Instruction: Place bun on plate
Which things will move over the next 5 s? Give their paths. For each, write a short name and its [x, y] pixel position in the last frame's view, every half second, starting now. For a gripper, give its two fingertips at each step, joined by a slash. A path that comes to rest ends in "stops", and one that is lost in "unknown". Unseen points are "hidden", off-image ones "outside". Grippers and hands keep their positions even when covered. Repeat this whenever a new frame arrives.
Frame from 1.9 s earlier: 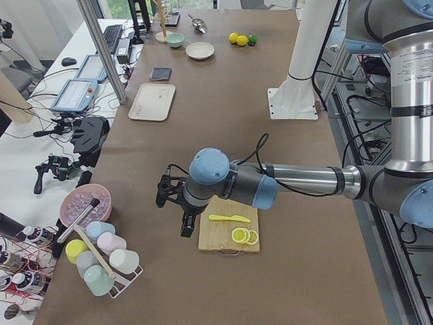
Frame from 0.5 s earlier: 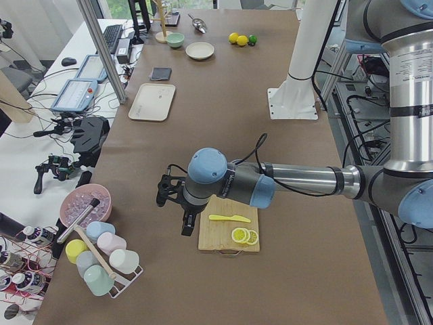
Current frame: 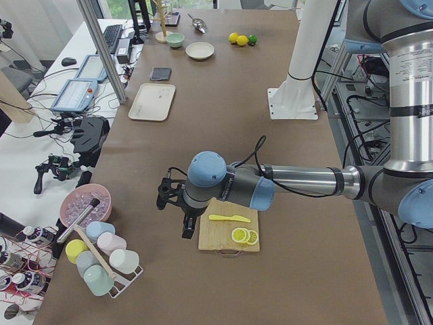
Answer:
robot's left gripper: [186, 232]/[190, 207] [185, 233]/[190, 208] [185, 233]/[190, 208] [186, 234]/[190, 208] [186, 234]/[190, 208] [185, 234]/[189, 208] [180, 231]/[186, 206] [170, 227]/[176, 202] [167, 225]/[173, 200] stops
robot's right gripper: [215, 4]/outside [215, 4]/outside [215, 4]/outside [215, 4]/outside [215, 4]/outside [215, 3]/outside [210, 5]/outside [200, 13]/[200, 7] [196, 31]/[196, 26] [200, 38]/[200, 33] [203, 41]/[204, 36]

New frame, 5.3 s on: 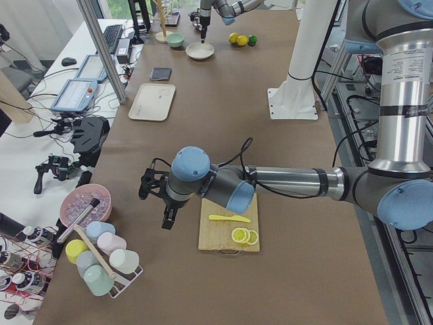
round cream plate: [200, 51] [200, 51] [200, 51] [202, 53] [198, 56] [195, 61] [205, 75] [214, 89] [219, 97] stops
robot's left gripper: [166, 223]/[172, 198] [165, 222]/[172, 198] [164, 221]/[171, 197] [164, 221]/[171, 196] [162, 219]/[170, 195] [164, 215]/[172, 192] [173, 195]/[176, 174] [181, 185]/[182, 165] [184, 182]/[185, 162] [191, 178]/[192, 159] [206, 177]/[206, 160]
robot's right gripper: [203, 43]/[205, 38] [204, 46]/[206, 41] [205, 46]/[205, 44] [203, 45]/[203, 44] [199, 42]/[199, 42] [198, 56]/[198, 55] [207, 71]/[207, 71] [218, 83]/[218, 82] [221, 89]/[221, 88] [215, 86]/[217, 82] [206, 75]/[209, 71]

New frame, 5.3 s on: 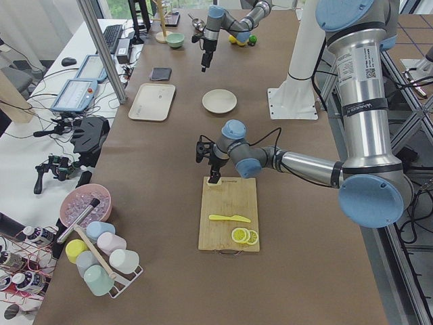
small pale bun: [214, 182] [214, 182] [214, 182] [214, 181] [207, 154] [200, 126] [199, 106] [212, 100] [221, 98] [223, 100] hidden
robot's left gripper: [210, 182]/[210, 165] [213, 186]/[213, 170] [214, 186]/[214, 176] [214, 183]/[214, 179] [205, 174]/[206, 171] [191, 139]/[191, 136] [201, 103]/[201, 101] [215, 97]/[215, 95] [221, 99]/[221, 96] [223, 102]/[223, 97] [214, 98]/[215, 87]
robot's right gripper: [203, 73]/[207, 68] [202, 72]/[206, 68] [202, 71]/[206, 67] [201, 69]/[205, 65] [197, 56]/[202, 52] [199, 41]/[202, 34] [204, 25]/[205, 18] [209, 13]/[210, 8] [211, 9]/[212, 3] stops

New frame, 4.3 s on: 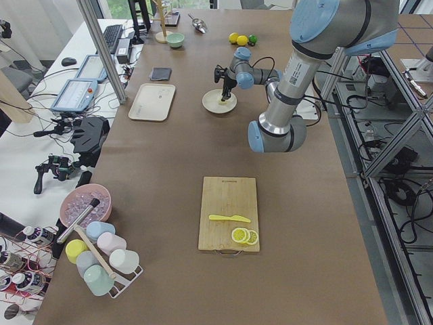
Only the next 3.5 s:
robot's left gripper: [223, 101]/[223, 98] [222, 100]/[222, 92] [191, 108]/[194, 97] [153, 165]/[160, 150] [148, 206]/[154, 183] [164, 223]/[171, 198] stops

